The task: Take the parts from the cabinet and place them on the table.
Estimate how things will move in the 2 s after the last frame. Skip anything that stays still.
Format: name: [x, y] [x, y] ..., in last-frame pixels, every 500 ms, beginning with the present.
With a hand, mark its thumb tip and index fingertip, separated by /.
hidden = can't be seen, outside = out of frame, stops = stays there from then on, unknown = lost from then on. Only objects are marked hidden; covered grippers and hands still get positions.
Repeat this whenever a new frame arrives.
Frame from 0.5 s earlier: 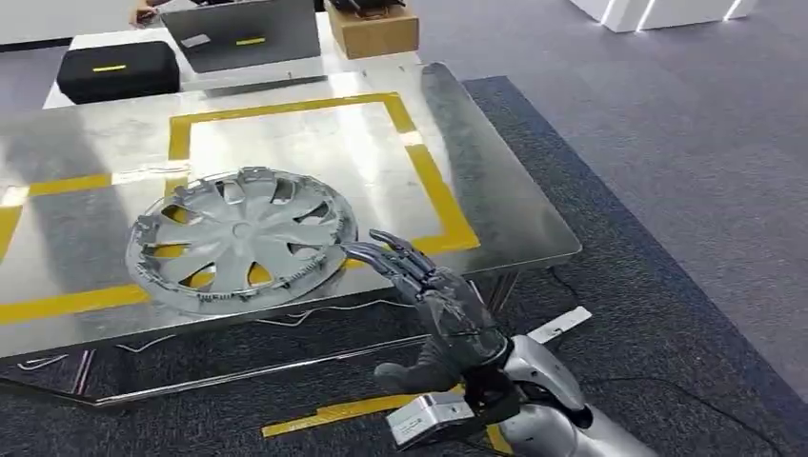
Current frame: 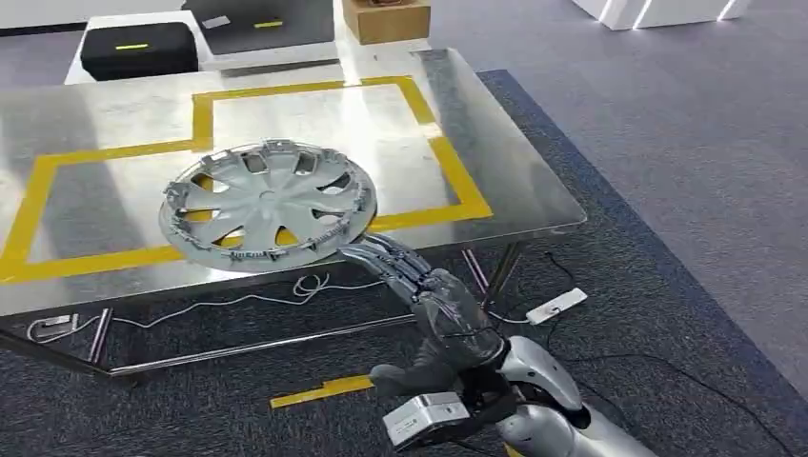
right robot hand: [372, 374]/[340, 250] [367, 372]/[330, 250] [363, 373]/[325, 251] [359, 375]/[322, 255] [363, 382]/[325, 261]

